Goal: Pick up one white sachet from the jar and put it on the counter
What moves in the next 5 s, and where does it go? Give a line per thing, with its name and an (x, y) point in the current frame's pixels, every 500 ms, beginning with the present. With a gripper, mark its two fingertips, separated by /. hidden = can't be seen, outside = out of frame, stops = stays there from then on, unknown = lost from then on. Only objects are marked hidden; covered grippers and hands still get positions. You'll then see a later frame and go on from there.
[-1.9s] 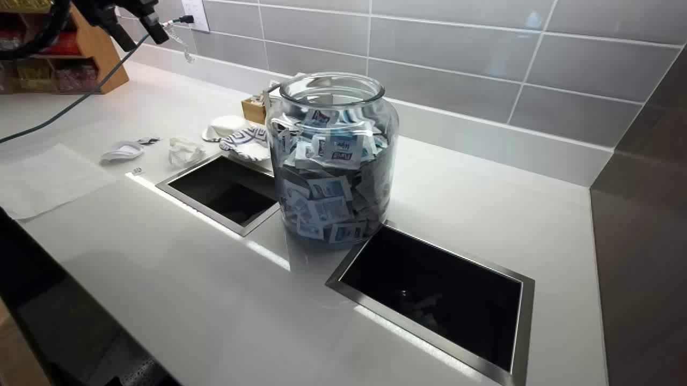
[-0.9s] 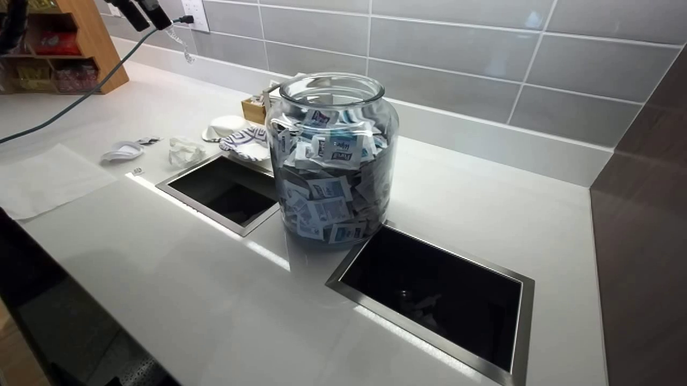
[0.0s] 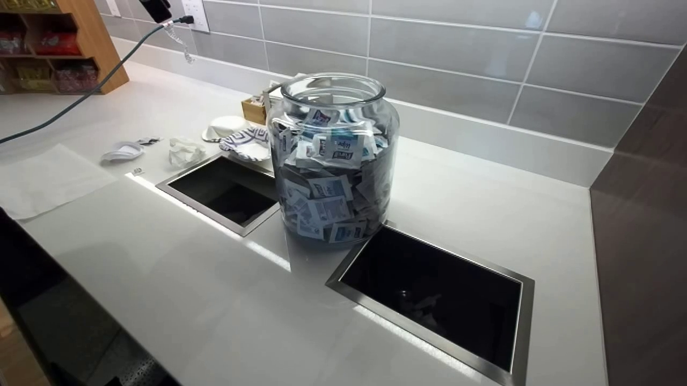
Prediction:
gripper: (166, 19)/(166, 11) (184, 26)/(196, 11) (210, 29)/(227, 8) (234, 37)/(254, 17) (260, 43)/(278, 24) (277, 47)/(292, 30) (294, 54)/(306, 35) (300, 66)/(312, 46) (303, 79)/(316, 58) (306, 95)/(319, 72) (312, 103)/(324, 79)

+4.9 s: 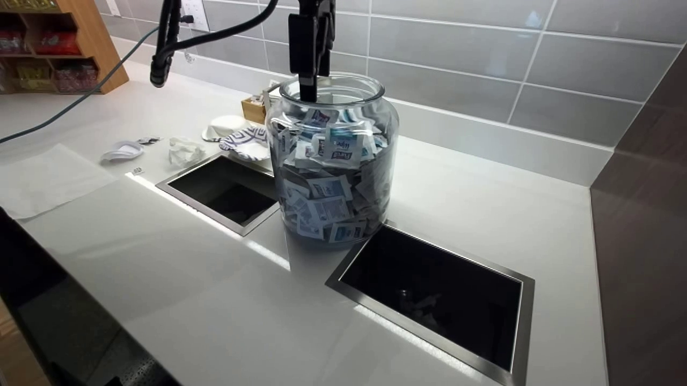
white and blue sachet: (318, 120) (318, 120) (318, 120) (318, 120) (319, 121) (319, 120) (317, 107) (315, 87) (307, 67) (282, 55) (260, 90)
gripper: (310, 103)/(322, 79) (318, 104)/(328, 81) (321, 114)/(331, 92) (321, 119)/(327, 104) (324, 116)/(326, 111) (326, 113)/(326, 112) (326, 97)/(326, 97) (323, 78)/(323, 78) (313, 52)/(314, 52) (286, 36)/(286, 36) (256, 72)/(256, 71)

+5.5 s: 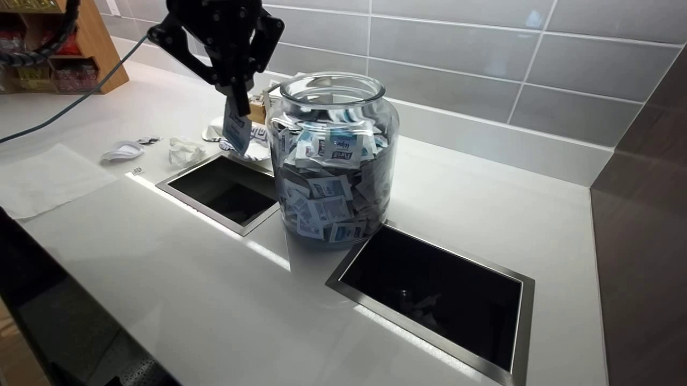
white and blue sachet: (237, 127) (237, 154) (228, 199) (242, 227) (247, 244) (255, 253) (263, 262) (270, 270) stops
gripper: (240, 115)/(240, 115) (240, 140)/(241, 139) (231, 192)/(232, 192) (245, 221)/(246, 221) (250, 238)/(250, 237) (236, 247)/(262, 235) (217, 251)/(275, 223) (200, 244)/(266, 213) (188, 210)/(258, 177) (189, 144)/(240, 119) (197, 101)/(224, 86)

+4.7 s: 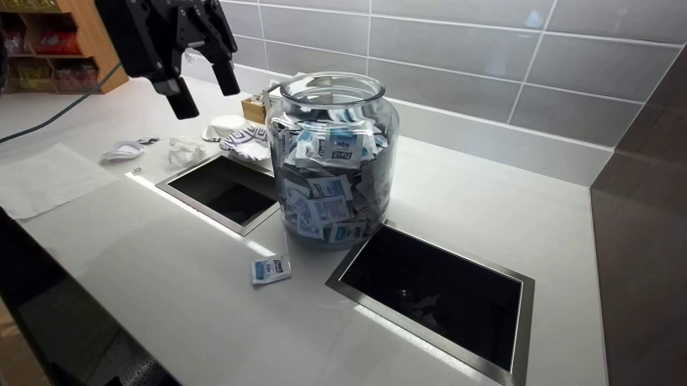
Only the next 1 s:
gripper: (191, 118)/(231, 97) (202, 90)/(219, 79) (205, 75)/(207, 68)

